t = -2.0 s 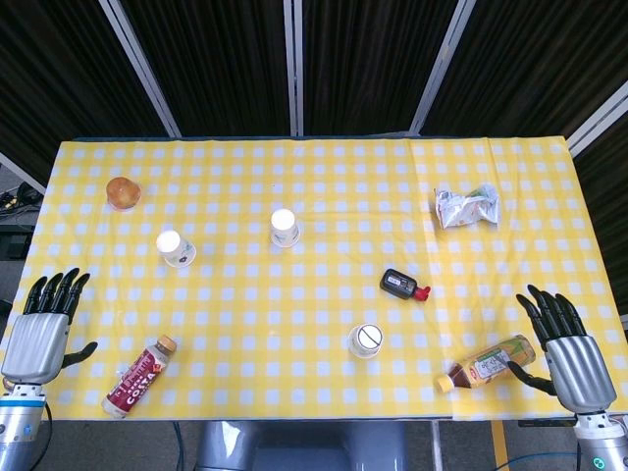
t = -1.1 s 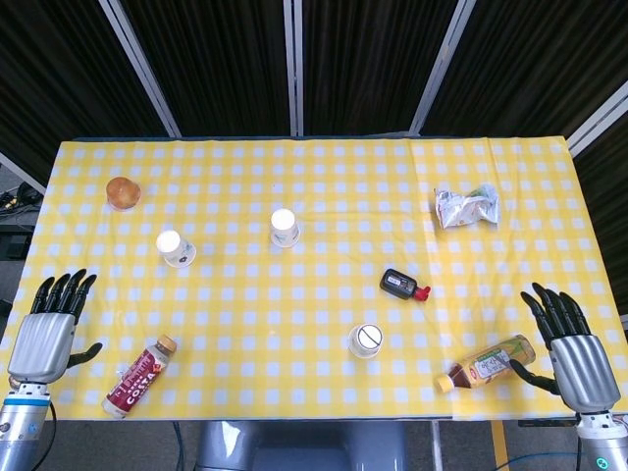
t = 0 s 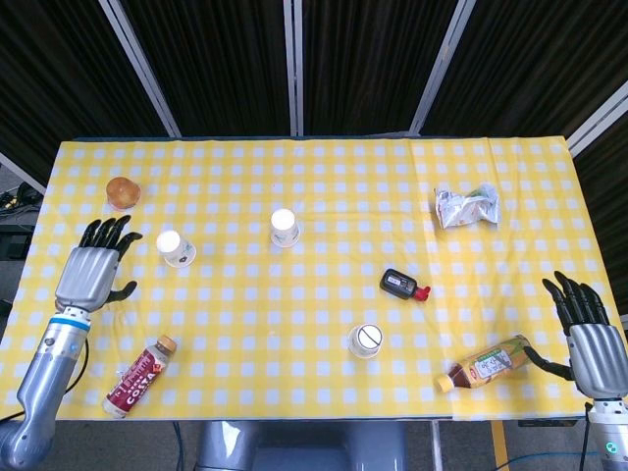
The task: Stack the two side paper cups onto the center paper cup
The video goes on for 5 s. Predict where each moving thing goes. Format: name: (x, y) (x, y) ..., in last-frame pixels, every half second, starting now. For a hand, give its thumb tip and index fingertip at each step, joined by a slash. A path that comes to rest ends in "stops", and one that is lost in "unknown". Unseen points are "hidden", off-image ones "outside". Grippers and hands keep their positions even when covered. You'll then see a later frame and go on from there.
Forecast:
white printed paper cup: (176, 248) (176, 248) (176, 248) (177, 249) (185, 238) (249, 204) (278, 210) (284, 216) (283, 222) stops
left robot hand: (135, 283)/(141, 235) (164, 258)/(174, 215) (173, 263)/(182, 227) (168, 260)/(178, 231) (175, 246)/(185, 219) (237, 213)/(249, 185) (266, 217)/(279, 191) (272, 223)/(286, 195) (265, 240)/(285, 180) (185, 272)/(190, 203) (138, 291)/(129, 221)
right robot hand: (524, 347)/(543, 280) (541, 343)/(564, 276) (548, 341)/(575, 274) (547, 342)/(574, 274) (547, 342)/(575, 274) (554, 339)/(587, 271) (560, 337)/(595, 269) (561, 336)/(596, 269) (556, 337)/(589, 270) (547, 334)/(576, 266) (476, 342)/(481, 280)

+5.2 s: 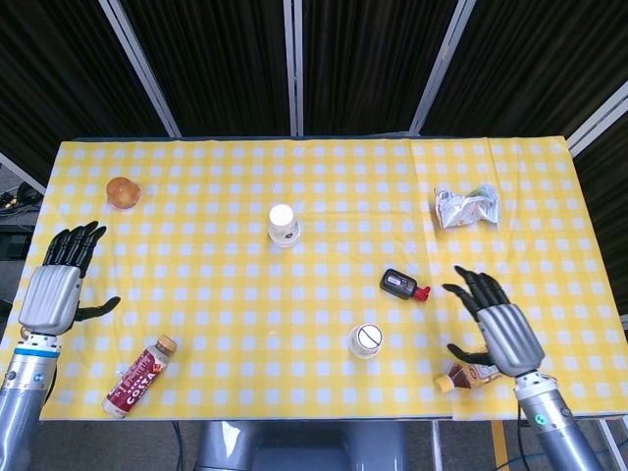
white paper cup with black line: (366, 340) (366, 340) (366, 340) (366, 340) (366, 337) (359, 297) (322, 249) (297, 229) (277, 216) (274, 214) (284, 221)
left robot hand: (120, 298)/(105, 228) (112, 295)/(95, 225) (110, 294)/(93, 223) (110, 294)/(93, 223) (110, 294)/(92, 223) (109, 293)/(91, 222) (109, 292)/(92, 221) (108, 291)/(92, 220) (108, 290)/(92, 220) (110, 291)/(94, 221) (112, 293)/(98, 224)
right robot hand: (448, 345)/(443, 286) (383, 361)/(366, 310) (372, 359)/(358, 320) (370, 354)/(357, 319) (371, 349)/(360, 320) (364, 312)/(356, 281) (328, 264)/(320, 233) (302, 242)/(294, 212) (281, 228)/(274, 198) (277, 226)/(269, 197) (295, 236)/(286, 180)

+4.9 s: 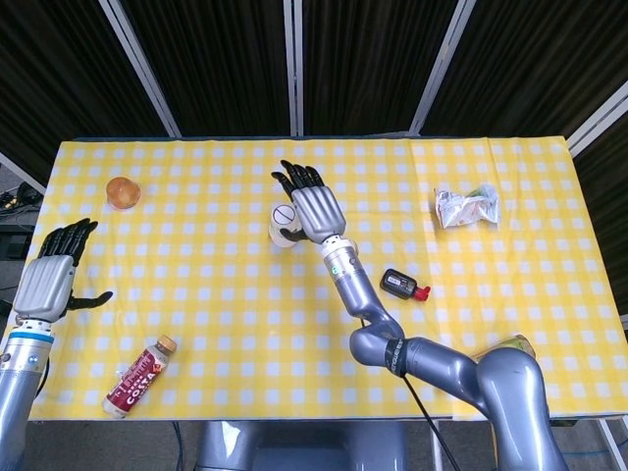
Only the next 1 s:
left robot hand: (112, 292)/(97, 223) (115, 297)/(102, 227) (118, 316)/(109, 247)
right robot hand: (281, 230)/(272, 174) (352, 260)/(344, 204) (446, 311)/(449, 251)

